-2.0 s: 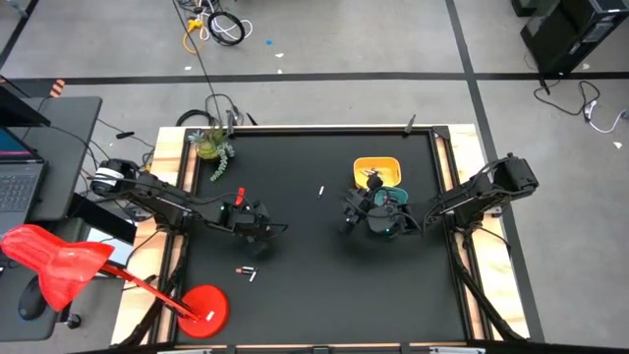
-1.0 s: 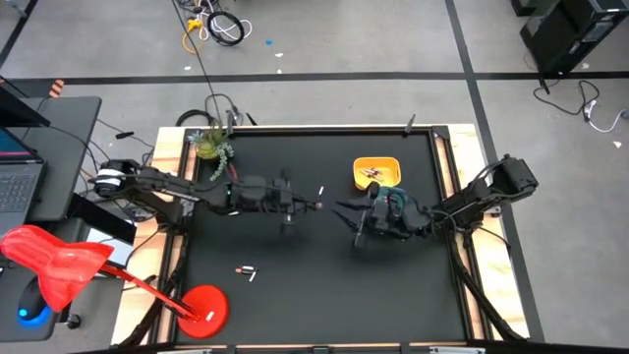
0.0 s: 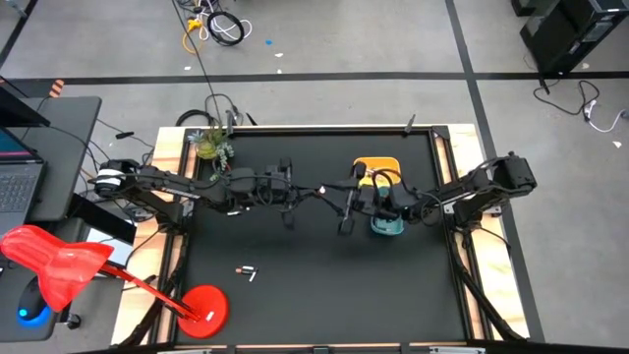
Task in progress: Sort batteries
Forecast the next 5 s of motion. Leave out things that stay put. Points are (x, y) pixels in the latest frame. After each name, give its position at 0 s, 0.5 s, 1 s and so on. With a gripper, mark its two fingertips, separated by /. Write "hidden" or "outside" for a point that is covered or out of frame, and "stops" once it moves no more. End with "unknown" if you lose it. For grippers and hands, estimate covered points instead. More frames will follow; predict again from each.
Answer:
black and copper battery: (319, 190) (319, 187) (318, 184) hidden hidden (381, 209) hidden hidden (382, 212) stops
left gripper: (317, 191)/(317, 194) (317, 185)/(318, 194) (317, 180)/(318, 194) (305, 185)/(306, 201) (290, 198)/(288, 214) (275, 232)/(263, 242) (261, 258)/(247, 262) (253, 270)/(238, 275) (249, 270)/(236, 279) (245, 267)/(237, 278) (244, 266)/(238, 277)
right gripper: (321, 184)/(317, 195) (320, 183)/(317, 191) (318, 182)/(317, 187) (347, 191)/(347, 195) (378, 201)/(378, 206) (380, 199)/(380, 208) (380, 177)/(373, 186) (373, 170)/(367, 175) (360, 164)/(356, 169) (355, 163)/(353, 170) (355, 163)/(353, 170)

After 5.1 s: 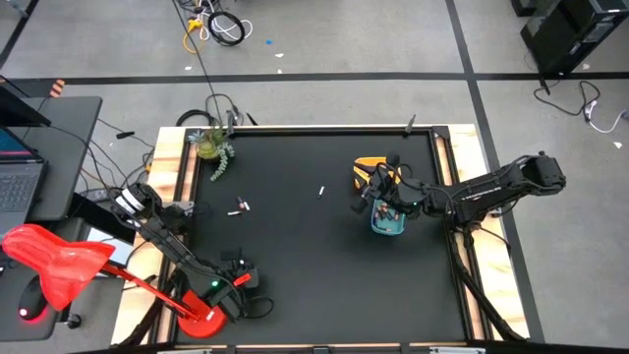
black and copper battery: hidden hidden hidden hidden (327, 211) (345, 204) (353, 198) (353, 197) (358, 195) (378, 193) (382, 190)
left gripper: (244, 266)/(238, 277) (244, 268)/(241, 274) (248, 267)/(245, 272) (272, 252)/(269, 257) (318, 217)/(317, 221) (344, 202)/(344, 206) (352, 197)/(352, 201) (352, 195)/(352, 200) (347, 192)/(346, 203) (335, 191)/(335, 208) (336, 196)/(337, 208)
right gripper: (355, 163)/(353, 170) (355, 163)/(353, 170) (355, 165)/(353, 172) (354, 175)/(352, 184) (355, 191)/(351, 199) (355, 198)/(349, 207) (354, 196)/(347, 206) (354, 195)/(350, 201) (360, 194)/(357, 196) (380, 192)/(376, 195) (384, 190)/(380, 192)

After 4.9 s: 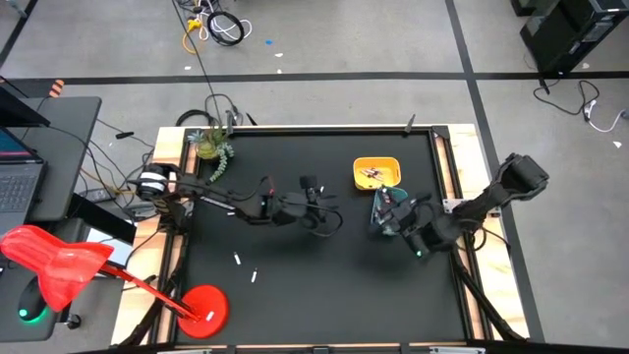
left gripper: (337, 196)/(338, 208) (330, 196)/(330, 208) (323, 196)/(323, 208) (317, 197)/(316, 209) (298, 198)/(296, 211) (277, 200)/(275, 213) (260, 204)/(259, 216) (244, 208)/(242, 218) (236, 210)/(236, 219) stops
right gripper: (384, 189)/(380, 192) (385, 193)/(380, 195) (385, 198)/(380, 199) (386, 200)/(378, 202) (373, 194)/(368, 202) (356, 192)/(355, 204) (342, 197)/(345, 209) (328, 201)/(334, 214) (322, 202)/(330, 216) stops

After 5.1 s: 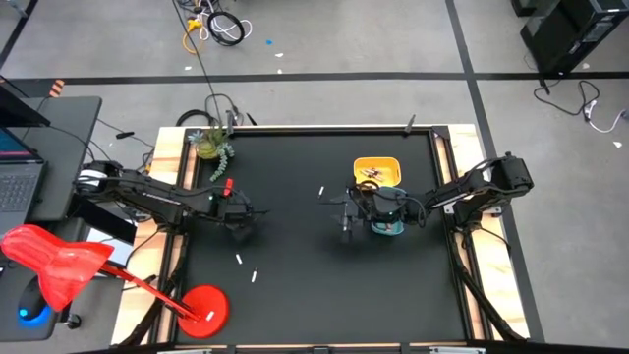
slim white battery: hidden hidden (304, 203) (305, 201) (307, 199) (315, 193) hidden hidden hidden (372, 173) (372, 173)
left gripper: (235, 211)/(235, 216) (258, 206)/(258, 210) (303, 202)/(303, 206) (306, 200)/(306, 206) (309, 197)/(308, 206) (305, 194)/(305, 206) (300, 192)/(300, 206) (290, 194)/(289, 208) (275, 197)/(274, 211) (260, 200)/(258, 213) (251, 198)/(247, 211)
right gripper: (320, 202)/(331, 216) (320, 202)/(332, 216) (313, 205)/(313, 213) (310, 202)/(310, 208) (307, 199)/(307, 204) (313, 192)/(313, 196) (350, 180)/(349, 183) (361, 179)/(360, 184) (344, 187)/(344, 194) (327, 196)/(328, 205) (327, 198)/(327, 205)

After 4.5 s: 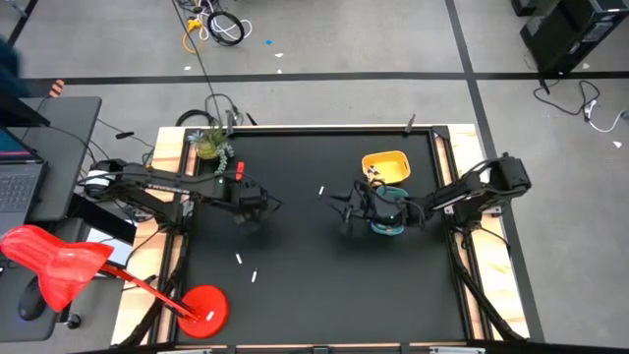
left gripper: (260, 200)/(258, 213) (251, 198)/(247, 211) (246, 198)/(239, 209) (246, 199)/(238, 208) (245, 200)/(238, 208) (245, 200)/(238, 207) (244, 201)/(239, 206) (244, 202)/(239, 206) (252, 200)/(248, 204) (296, 197)/(292, 201) (334, 202)/(333, 206)

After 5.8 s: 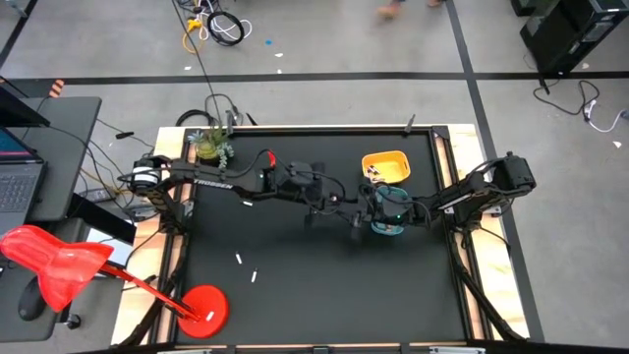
black and copper battery: (349, 202) (346, 201) (342, 196) (342, 191) hidden hidden hidden hidden hidden hidden hidden
left gripper: (352, 200)/(351, 204) (350, 198)/(348, 204) (338, 192)/(335, 204) (313, 195)/(308, 210) (291, 208)/(286, 221) (295, 203)/(291, 216) (313, 196)/(310, 208) (323, 191)/(321, 203) (323, 188)/(317, 197) stops
right gripper: (340, 200)/(337, 211) (341, 200)/(339, 207) (342, 195)/(341, 200) (357, 195)/(357, 199) (379, 204)/(380, 210) (365, 197)/(364, 207) (345, 187)/(342, 199) (353, 189)/(349, 204) (358, 186)/(354, 196) stops

